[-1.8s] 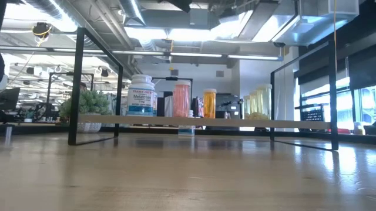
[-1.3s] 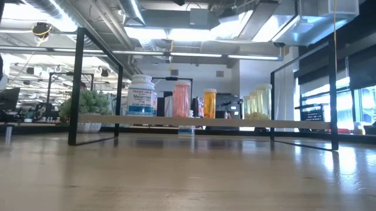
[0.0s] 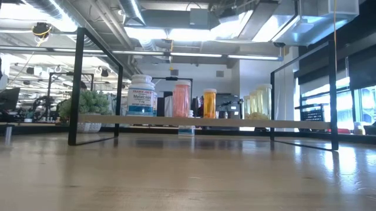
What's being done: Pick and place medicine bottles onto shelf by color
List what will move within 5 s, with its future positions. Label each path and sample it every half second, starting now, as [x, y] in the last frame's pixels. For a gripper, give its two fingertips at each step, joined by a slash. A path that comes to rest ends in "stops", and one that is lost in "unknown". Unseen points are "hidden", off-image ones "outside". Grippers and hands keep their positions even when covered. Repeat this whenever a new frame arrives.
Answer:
orange pill bottle: hidden hidden hidden hidden hidden hidden [302, 31] [232, 59] [223, 92] [219, 98] [218, 99]
robot's right gripper: outside outside outside outside outside outside [288, 8]/[280, 22] [231, 52]/[230, 59] [224, 86]/[223, 90] [220, 93]/[219, 96] [220, 95]/[218, 98]

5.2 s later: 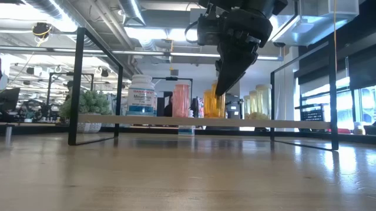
robot's left gripper: outside outside outside outside [174, 10]/[177, 2] [165, 37]/[164, 35] [170, 70]/[168, 67] [189, 95]/[187, 93] [186, 102]/[185, 100] [186, 102]/[186, 100] [189, 106]/[185, 104]
robot's right gripper: [218, 94]/[217, 98] [218, 93]/[217, 97] [220, 93]/[218, 99] [226, 47]/[225, 59] outside outside [237, 9]/[243, 13] [239, 16]/[246, 18] [236, 14]/[243, 18] stops

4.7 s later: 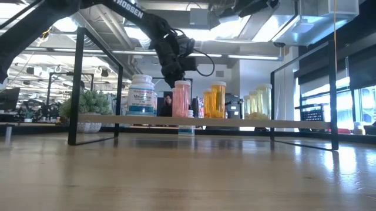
white melatonin bottle: [187, 123] [187, 123] [187, 123] [187, 123] [186, 123] [183, 123] [176, 86] [169, 49] [162, 12] [150, 32] [138, 52]
robot's left gripper: [186, 102]/[185, 100] [188, 110]/[184, 110] [189, 114]/[185, 114] [189, 119]/[185, 120] [190, 119]/[187, 119] [186, 118]/[185, 118] [176, 93]/[177, 91] [160, 40]/[163, 35] [162, 10]/outside [141, 12]/[145, 0] [131, 42]/[133, 35]
robot's right gripper: [235, 12]/[240, 17] [235, 12]/[240, 17] [235, 12]/[240, 17] [235, 12]/[240, 17] [235, 12]/[240, 17] [235, 12]/[240, 17] [235, 12]/[240, 17] [234, 10]/[239, 15] [233, 10]/[238, 15] outside outside

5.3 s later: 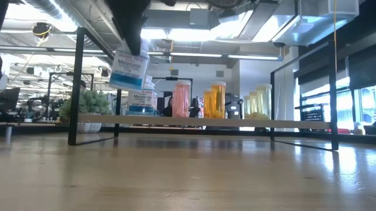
white melatonin bottle: [130, 64] [133, 79] [136, 89] [138, 89] [138, 89] [135, 89] [133, 90] stops
robot's left gripper: [138, 55]/[139, 51] [143, 72]/[142, 70] [144, 79]/[143, 77] [145, 80]/[144, 77] [141, 81]/[140, 79] [139, 82]/[138, 81] [137, 76]/[135, 73] [135, 61]/[135, 54] [131, 26]/[135, 13] [114, 3]/[115, 1] outside

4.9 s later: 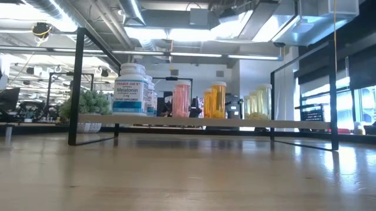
robot's left gripper: outside [89, 7]/[89, 7] [83, 11]/[83, 11] [78, 9]/[78, 9] [78, 6]/[78, 6] [85, 17]/[85, 17] [90, 36]/[90, 36] [94, 56]/[94, 56] [95, 51]/[95, 51] stops
robot's right gripper: outside outside outside outside outside [314, 5]/[314, 5] [298, 31]/[298, 31] [297, 39]/[297, 40] stops

